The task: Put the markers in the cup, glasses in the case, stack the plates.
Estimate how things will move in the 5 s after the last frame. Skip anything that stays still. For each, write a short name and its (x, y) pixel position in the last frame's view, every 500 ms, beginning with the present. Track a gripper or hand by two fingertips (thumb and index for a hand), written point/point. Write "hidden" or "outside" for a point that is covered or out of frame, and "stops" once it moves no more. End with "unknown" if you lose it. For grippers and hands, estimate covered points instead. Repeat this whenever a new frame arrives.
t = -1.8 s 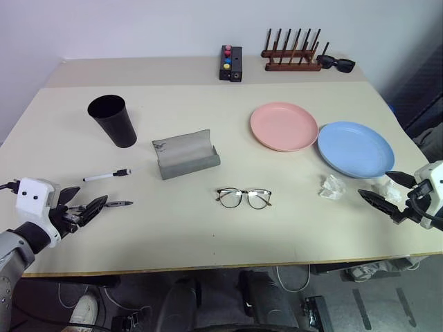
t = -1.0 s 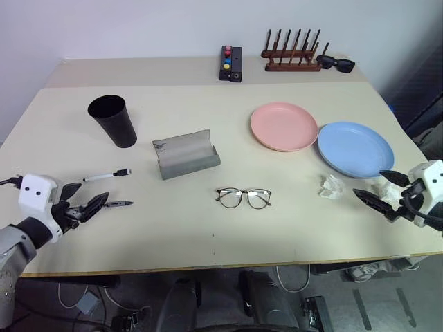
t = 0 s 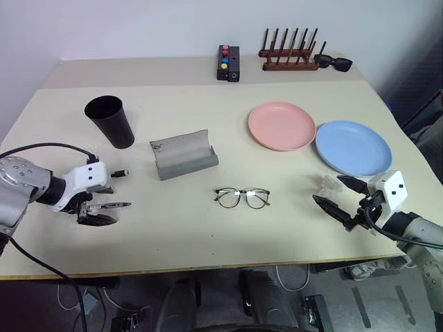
grey pen: (99, 205) (102, 191) (105, 177) (110, 121) (97, 92) (88, 71) (101, 83) (109, 109) stops
left gripper: (114, 192)/(118, 221) (115, 177)/(118, 196) (115, 162)/(118, 171) (113, 109)/(115, 113) (95, 81)/(99, 84) (84, 62)/(89, 64) (96, 73)/(102, 74) (89, 73)/(111, 75) (92, 68)/(113, 72) (115, 107)/(129, 126) (123, 150)/(129, 177)
right gripper: (336, 176)/(312, 195) (299, 176)/(281, 203) (262, 176)/(250, 212) (238, 172)/(229, 211) (224, 152)/(210, 190) (214, 127)/(193, 163) (217, 100)/(190, 129) (217, 100)/(191, 130) (217, 101)/(191, 131) (221, 104)/(196, 134) (212, 126)/(194, 162)
human hand: outside outside outside outside outside outside outside (441, 104)/(437, 109) (436, 100)/(432, 106) (427, 94)/(422, 100) (417, 89)/(412, 95)

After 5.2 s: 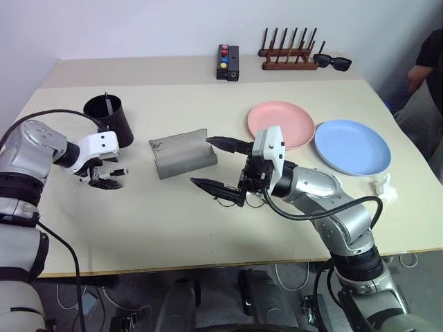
white marker with black cap: (107, 176) (109, 174) (127, 149) (92, 79) (84, 80) (95, 87) (105, 95) (113, 114) hidden (115, 116) (115, 116)
left gripper: (118, 160)/(123, 186) (127, 173)/(129, 178) (143, 138)/(145, 141) (93, 54)/(98, 57) (78, 57)/(84, 59) (89, 65)/(94, 67) (99, 75)/(105, 76) (91, 72)/(116, 76) (164, 101)/(179, 120) (181, 160)/(188, 181) (186, 176)/(188, 179)
right gripper: (205, 140)/(190, 178) (206, 140)/(190, 178) (208, 132)/(191, 171) (203, 128)/(187, 168) (199, 123)/(180, 163) (200, 114)/(178, 153) (204, 109)/(179, 145) (204, 109)/(180, 145) (244, 127)/(224, 158) (244, 141)/(223, 173) (243, 145)/(222, 177)

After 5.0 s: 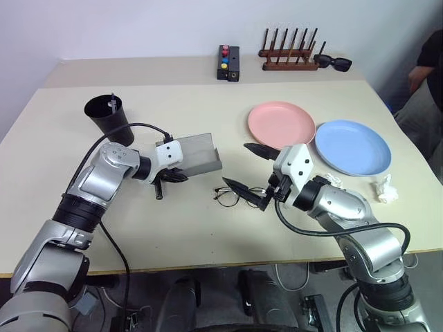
grey glasses case: (188, 157) (172, 181) (179, 188) stops
clear-lens eyeglasses: (244, 198) (244, 198) (244, 198) (244, 198) (244, 198) (244, 198) (244, 192) (245, 192) (245, 191) (245, 188) (245, 186)
left gripper: (186, 176)/(188, 179) (163, 204)/(165, 207) (172, 209)/(174, 215) (167, 199)/(169, 213) (147, 179)/(150, 190) (143, 192)/(147, 203) (149, 192)/(152, 204) (166, 189)/(170, 200) (172, 189)/(175, 201) (169, 193)/(172, 205) (168, 193)/(171, 205)
right gripper: (243, 145)/(222, 177) (243, 147)/(222, 181) (242, 148)/(221, 181) (243, 153)/(225, 183) (246, 176)/(241, 191) (239, 181)/(237, 198) (242, 187)/(241, 190) (247, 181)/(244, 190) (250, 174)/(246, 189) (249, 180)/(247, 186) (248, 179)/(246, 186)

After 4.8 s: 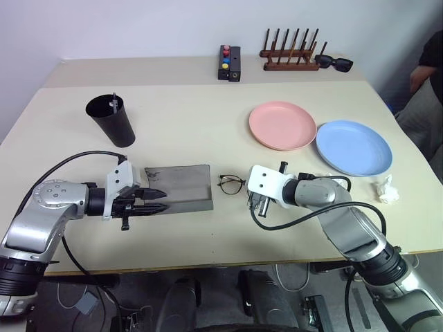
grey glasses case: (179, 190) (179, 190) (179, 190) (179, 190) (179, 190) (179, 190) (179, 191) (179, 192) (179, 193) (179, 196) (178, 201)
clear-lens eyeglasses: (245, 187) (246, 186) (244, 186) (243, 185) (236, 177) (198, 178) (171, 183) (174, 192) (178, 196) (178, 196) hidden
left gripper: (167, 195)/(170, 207) (170, 191)/(172, 203) (173, 191)/(176, 203) (172, 193)/(175, 205) (162, 179)/(166, 190) (144, 166)/(150, 177) (137, 168)/(142, 179) (139, 169)/(145, 180) (149, 160)/(153, 166) (169, 164)/(171, 166) (180, 190)/(181, 193)
right gripper: (248, 182)/(248, 185) (248, 174)/(242, 186) (246, 169)/(242, 187) (243, 174)/(241, 181) (236, 168)/(235, 171) (198, 168)/(197, 171) (171, 174)/(171, 178) (177, 184)/(176, 190) (188, 177)/(189, 184) (211, 171)/(211, 176) (230, 172)/(229, 175)

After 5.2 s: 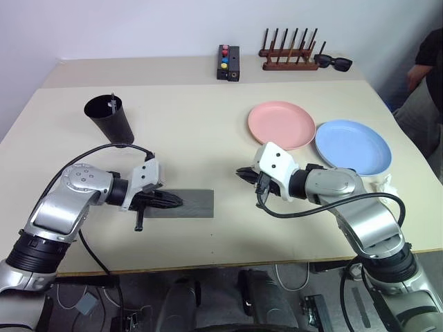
pink plate: (283, 126) (283, 126) (283, 126) (283, 116) (284, 132) (286, 153) (287, 169) stops
blue plate: (355, 149) (355, 149) (355, 149) (361, 150) (364, 152) (366, 153) (366, 154) (370, 151) (331, 121) (289, 169) (289, 169)
left gripper: (182, 201)/(183, 204) (189, 182)/(190, 185) (189, 167)/(190, 169) (193, 171)/(195, 174) (197, 169)/(198, 171) (201, 166)/(202, 169) (205, 164)/(206, 167) (213, 167)/(213, 169) (210, 166)/(211, 169) (210, 165)/(211, 168) (223, 169)/(224, 172)
right gripper: (236, 170)/(235, 173) (256, 164)/(255, 167) (293, 134)/(282, 159) (275, 144)/(275, 148) (303, 147)/(299, 157) (337, 151)/(327, 169) (364, 161)/(352, 185) (352, 177)/(352, 182) (320, 156)/(319, 160) (288, 185)/(286, 199) (346, 169)/(332, 192)
human hand: (413, 86)/(408, 91) (416, 89)/(412, 94) (413, 86)/(408, 92) (414, 86)/(410, 91) (417, 87)/(413, 93) (418, 88)/(414, 94) (418, 89)/(414, 95) (421, 91)/(417, 96) (425, 97)/(421, 102) outside outside

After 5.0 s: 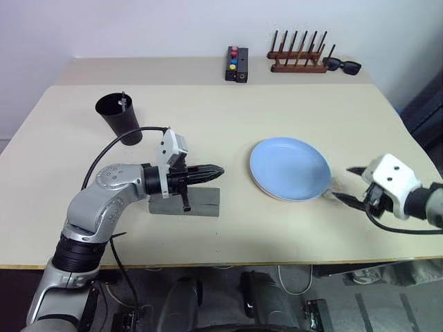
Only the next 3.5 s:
crumpled white tissue: (334, 187) (336, 186) (319, 182) (296, 179) (291, 182) (287, 185) stops
crumpled white tissue: hidden (391, 192) hidden hidden hidden hidden (315, 157) (276, 169)
left gripper: (223, 169)/(224, 172) (230, 169)/(231, 172) (234, 172)/(234, 174) (238, 175)/(239, 178) (243, 182)/(244, 185) (248, 189)/(249, 192) (240, 175)/(241, 178) (231, 171)/(232, 174)
right gripper: (346, 169)/(332, 192) (343, 178)/(328, 192) (331, 171)/(320, 184) (320, 158)/(303, 178) (355, 172)/(345, 184) (390, 185)/(386, 190) (309, 144)/(307, 148) (298, 148)/(277, 166)

